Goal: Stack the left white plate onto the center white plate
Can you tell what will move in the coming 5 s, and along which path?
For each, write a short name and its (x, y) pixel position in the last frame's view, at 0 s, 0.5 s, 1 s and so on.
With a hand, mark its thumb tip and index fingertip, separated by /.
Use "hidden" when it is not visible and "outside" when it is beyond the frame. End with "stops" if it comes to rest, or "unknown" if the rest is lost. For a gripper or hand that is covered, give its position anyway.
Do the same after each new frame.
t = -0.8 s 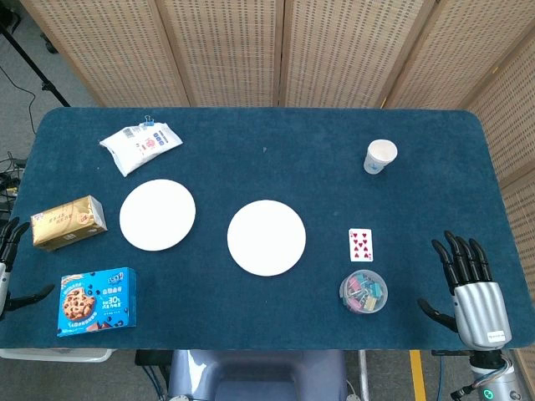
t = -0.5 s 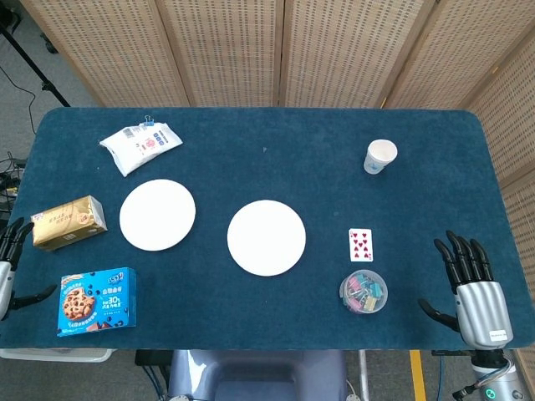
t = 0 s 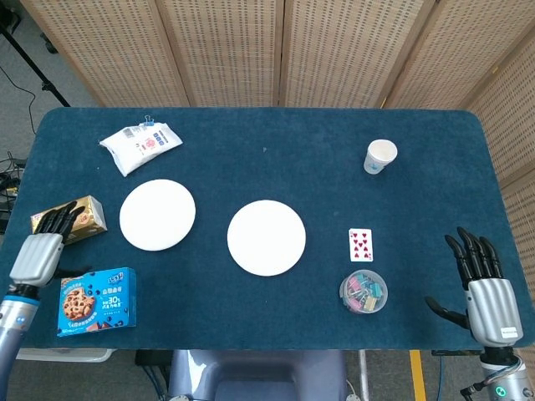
white round plate: (157, 215) (157, 215) (157, 215) (158, 215) (159, 212) (176, 205) (204, 198) (254, 201) (273, 224) (264, 233) (253, 236)
white round plate: (267, 238) (267, 238) (267, 238) (267, 238) (267, 238) (267, 238) (267, 238) (267, 238) (266, 237) (260, 237) (250, 239)
left robot hand: (92, 268)/(84, 207) (110, 258)/(116, 205) (129, 253)/(137, 205) (144, 233)/(143, 198) (144, 229)/(141, 192) (166, 215)/(163, 173) (200, 199)/(197, 154) (248, 203)/(247, 156) (264, 226)/(267, 182) (245, 240)/(251, 198) (225, 247)/(235, 205)
right robot hand: (425, 298)/(446, 236) (421, 299)/(440, 236) (419, 302)/(436, 238) (419, 302)/(435, 239) (418, 304)/(434, 240) (420, 304)/(437, 240) (423, 303)/(442, 238) (427, 300)/(446, 236) stops

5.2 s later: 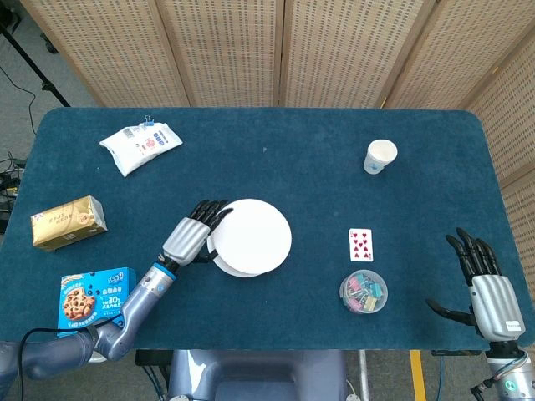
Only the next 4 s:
white round plate: (252, 236) (249, 238) (249, 238) (249, 238) (249, 238) (245, 236) stops
left robot hand: (217, 252)/(232, 209) (201, 261)/(217, 206) (207, 280)/(232, 231) (217, 283)/(245, 236) (217, 287)/(246, 242) (213, 287)/(237, 244) (203, 282)/(230, 233) (170, 263)/(185, 206) (92, 257)/(79, 196)

